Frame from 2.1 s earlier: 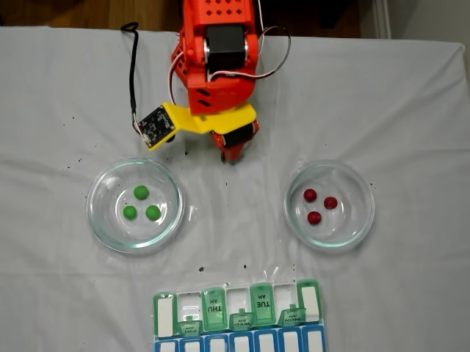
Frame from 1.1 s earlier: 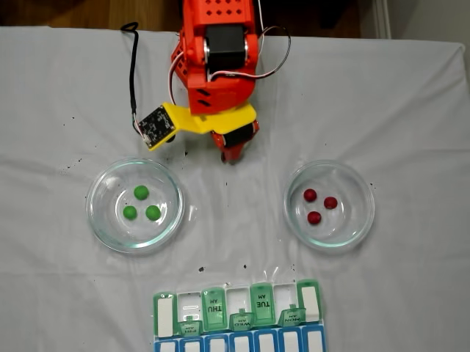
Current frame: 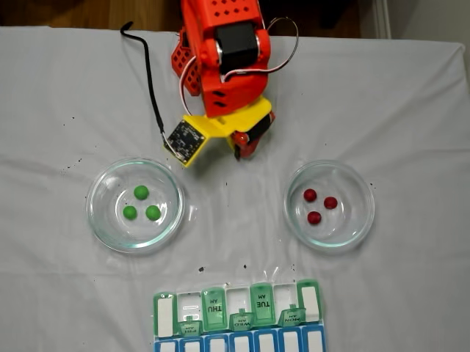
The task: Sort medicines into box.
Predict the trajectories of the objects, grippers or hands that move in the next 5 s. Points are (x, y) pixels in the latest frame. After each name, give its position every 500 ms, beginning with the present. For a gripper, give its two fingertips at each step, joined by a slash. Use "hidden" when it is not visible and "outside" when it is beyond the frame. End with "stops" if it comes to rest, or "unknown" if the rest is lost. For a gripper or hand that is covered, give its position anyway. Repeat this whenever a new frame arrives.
gripper: (231, 152)/(231, 152) (250, 163)/(250, 163) (294, 182)/(294, 182) (321, 182)/(321, 182) (318, 189)/(318, 189) (321, 188)/(331, 196) (330, 188)/(340, 196) (331, 196)/(343, 205) (327, 199)/(340, 211) (321, 195)/(331, 207) (320, 189)/(325, 195)

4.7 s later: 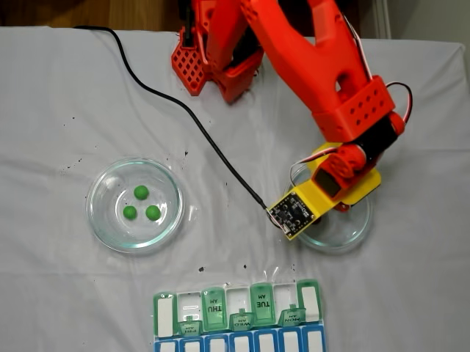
red ball: (314, 218) (314, 217) hidden hidden hidden (302, 194) (301, 201) (300, 206) stops
clear glass bowl: (329, 206) (329, 205) (330, 201) (331, 197) (333, 194) (332, 199) stops
gripper: (320, 194)/(327, 203) (320, 184)/(326, 191) (321, 175)/(332, 187) (321, 167)/(331, 177) (326, 159)/(333, 167) (329, 161)/(329, 161) (336, 182)/(336, 182) (328, 175)/(342, 183) (312, 172)/(327, 178) (307, 170)/(320, 175) (309, 166)/(316, 169)

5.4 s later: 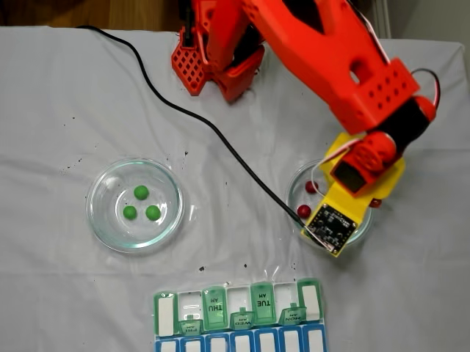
red ball: hidden hidden hidden hidden hidden (281, 298) (283, 291) stops
red ball: (304, 211) hidden hidden hidden hidden hidden hidden hidden hidden (299, 206) (299, 194)
gripper: (327, 185)/(334, 190) (301, 232)/(307, 239) (292, 275)/(298, 282) (291, 302)/(296, 310) (278, 293)/(282, 301) (280, 294)/(292, 310) (279, 269)/(281, 271) (317, 212)/(317, 212) (313, 181)/(328, 190) (294, 171)/(308, 176) (288, 164)/(305, 167)

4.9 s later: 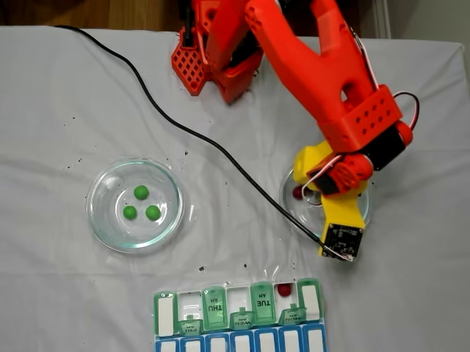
red ball: (299, 193) (299, 197) hidden hidden (322, 230) (320, 230) (320, 230) (320, 230) hidden hidden hidden
gripper: (290, 165)/(306, 168) (285, 168)/(300, 170) (293, 178)/(299, 180) (298, 221)/(304, 226) (255, 285)/(261, 292) (232, 307)/(238, 312) (232, 310)/(253, 325) (257, 287)/(258, 288) (313, 203)/(313, 203) (312, 218)/(325, 222) (309, 229)/(333, 235)

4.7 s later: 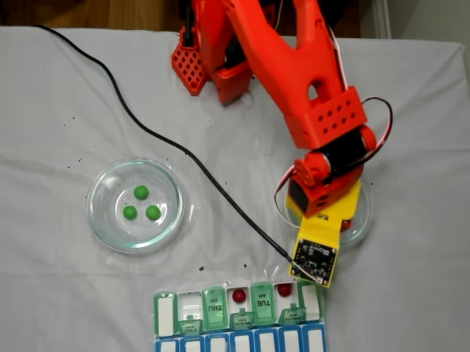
gripper: (310, 225)/(331, 231) (310, 234)/(325, 237) (307, 227)/(315, 230) (295, 215)/(303, 221) (180, 281)/(182, 290) (186, 299)/(189, 309) (186, 296)/(190, 306) (197, 324)/(201, 333) (200, 309)/(215, 341) (165, 282)/(166, 283) (143, 225)/(144, 225)

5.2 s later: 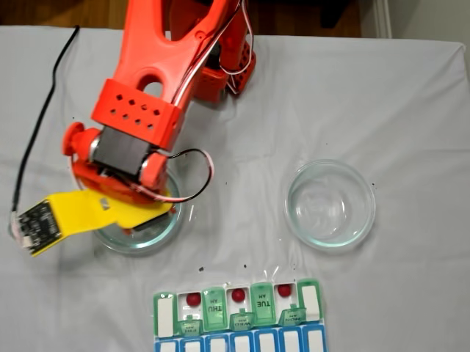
green ball: hidden hidden hidden hidden hidden hidden hidden hidden (262, 275) (278, 274) (278, 274)
gripper: (146, 209)/(147, 211) (148, 207)/(157, 231) (148, 211)/(157, 233) (152, 209)/(161, 229) (156, 209)/(165, 229) (159, 212)/(164, 221) (157, 218)/(160, 226) (183, 255)/(183, 263) (269, 284)/(274, 291) (283, 275)/(288, 282) (280, 279)/(286, 286)

